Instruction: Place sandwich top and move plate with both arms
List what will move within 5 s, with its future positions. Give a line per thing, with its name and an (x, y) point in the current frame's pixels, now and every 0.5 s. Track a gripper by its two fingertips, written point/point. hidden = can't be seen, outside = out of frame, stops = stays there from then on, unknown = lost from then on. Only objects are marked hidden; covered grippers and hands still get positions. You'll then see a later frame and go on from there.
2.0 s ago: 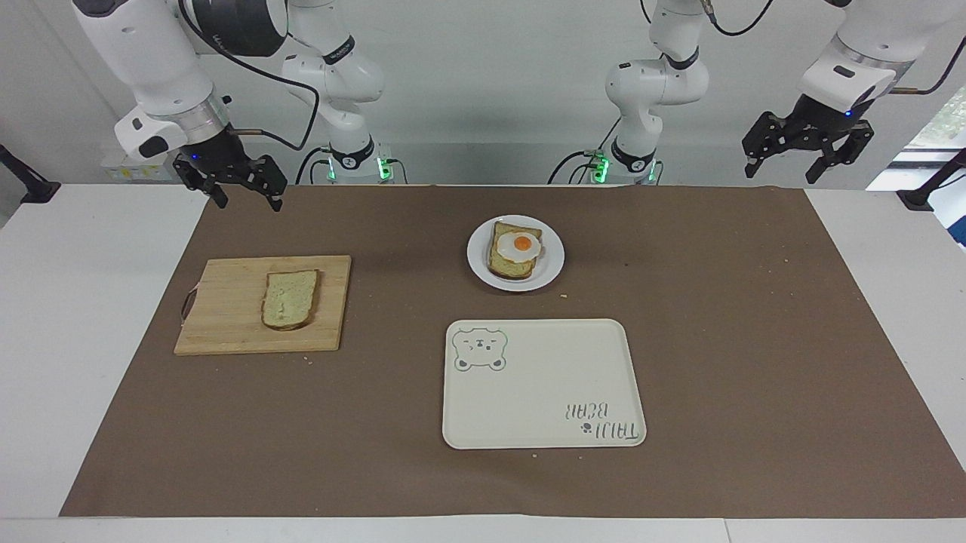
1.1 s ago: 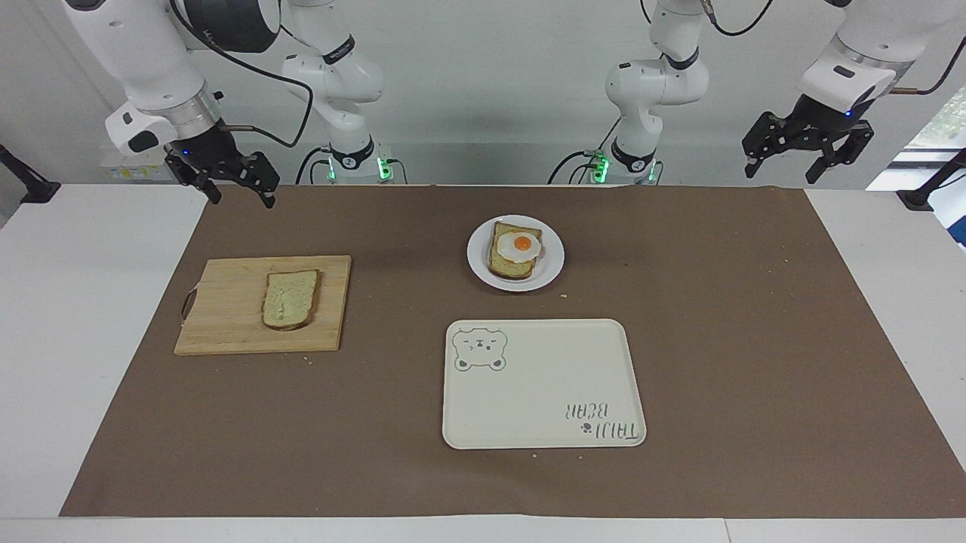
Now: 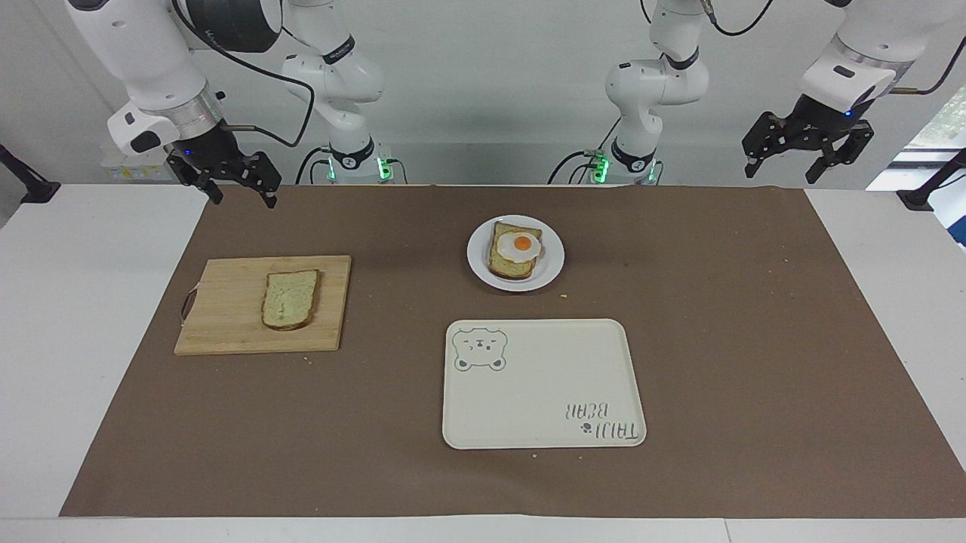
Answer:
plain bread slice: (290, 299) (290, 299) (290, 299) (290, 299) (290, 299) (290, 299) (290, 299) (290, 299) (289, 299) (294, 298) (312, 295)
robot's right gripper: (220, 200)/(271, 203) (220, 200)/(271, 203) (220, 200)/(271, 203) (220, 200)/(271, 203) (225, 214)/(275, 218) (234, 251)/(279, 256) (249, 287)/(289, 288) (253, 292)/(291, 293) (262, 295)/(281, 295) (270, 287)/(273, 287) (300, 285)/(302, 284)

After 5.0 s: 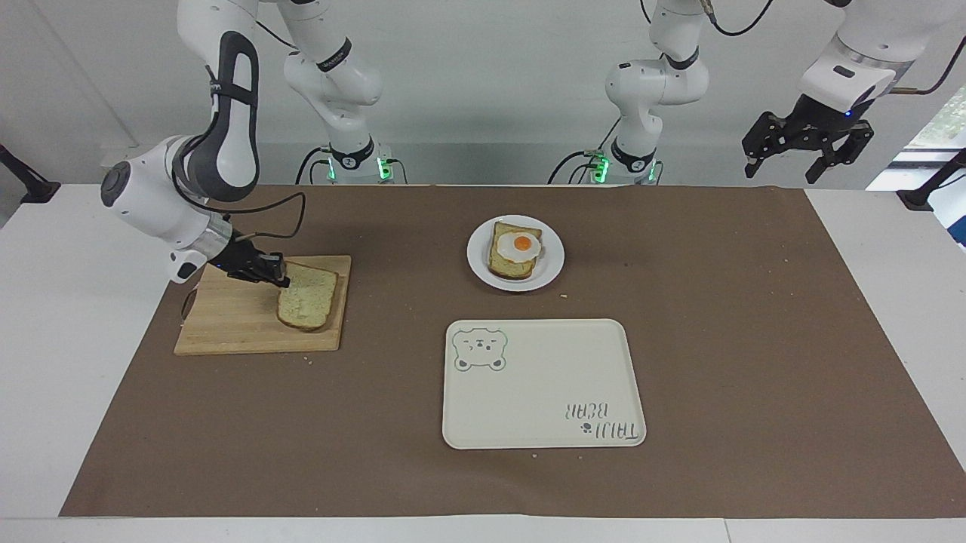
plain bread slice: (306, 296) (397, 277) (460, 271) (521, 253) stops
robot's left gripper: (751, 173)/(808, 178) (751, 173)/(808, 178) (751, 173)/(808, 178) (751, 173)/(808, 178) (751, 173)/(808, 178) (751, 173)/(808, 178) (749, 172)/(806, 177) (747, 170)/(803, 175) (726, 177)/(777, 186) (642, 206)/(683, 221) (576, 235)/(609, 247)
robot's right gripper: (297, 285)/(299, 284) (374, 269)/(376, 268) (444, 261)/(446, 260) (501, 244)/(503, 243) (496, 245)/(502, 243) (449, 234)/(478, 227) (357, 234)/(393, 227) (280, 222)/(330, 220) (244, 202)/(296, 202) (243, 210)/(295, 211) (237, 209)/(290, 211)

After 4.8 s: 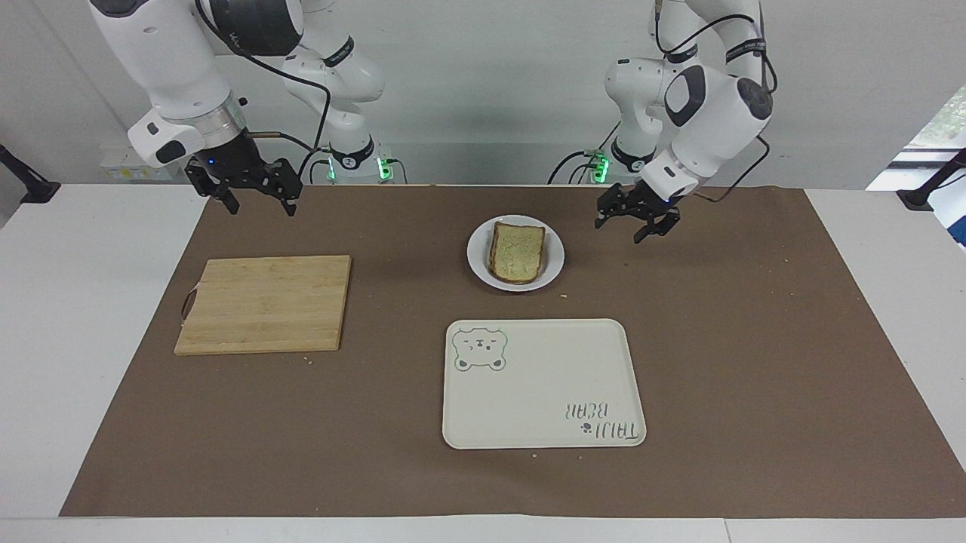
plain bread slice: (518, 252) (518, 252) (516, 252) (514, 252) (510, 252) (503, 257) (500, 262) (503, 276) (529, 327) (557, 378) (554, 387)
white round plate: (516, 253) (516, 253) (515, 253) (512, 253) (509, 253) (502, 256) (500, 259) (505, 273) (529, 325) (555, 377) (553, 386)
bread slice with fried egg: (515, 250) (515, 250) (513, 250) (511, 250) (507, 250) (502, 254) (500, 257) (503, 271) (527, 324) (552, 374) (550, 383)
robot's left gripper: (598, 226)/(635, 240) (548, 246)/(576, 255) (546, 254)/(558, 257) (542, 252)/(555, 255) (545, 252)/(548, 253) (541, 253)/(544, 253) (541, 259)/(542, 259) (554, 268)/(555, 269) (584, 301)/(585, 302) (605, 355)/(606, 355) (603, 364)/(604, 365)

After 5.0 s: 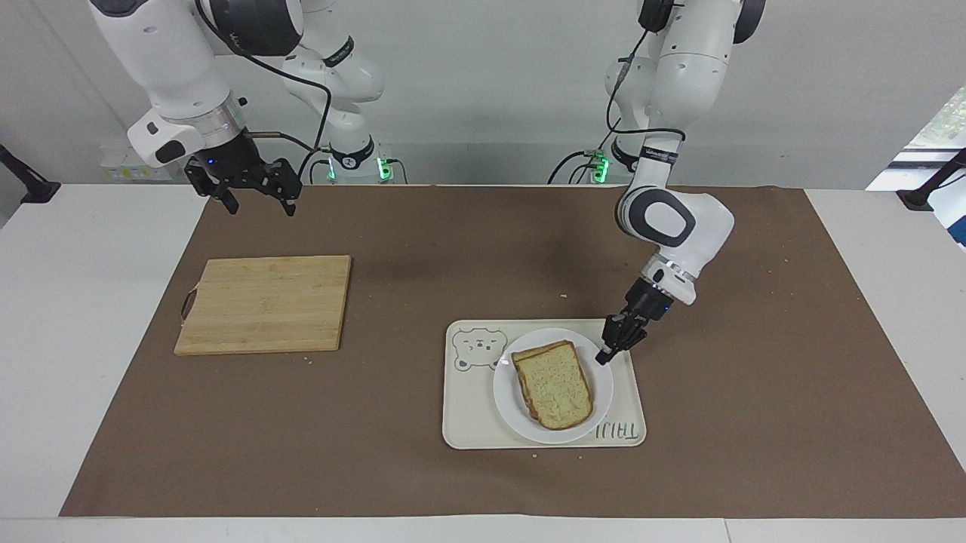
robot's left gripper: (601, 364)/(602, 364) (585, 358)/(596, 360) (602, 365)/(614, 366) (626, 373)/(639, 377) (644, 366)/(658, 372) (654, 336)/(686, 346) (706, 302)/(749, 308) (753, 226)/(805, 233) (774, 185)/(830, 194) (776, 187)/(833, 196) (791, 186)/(847, 193)

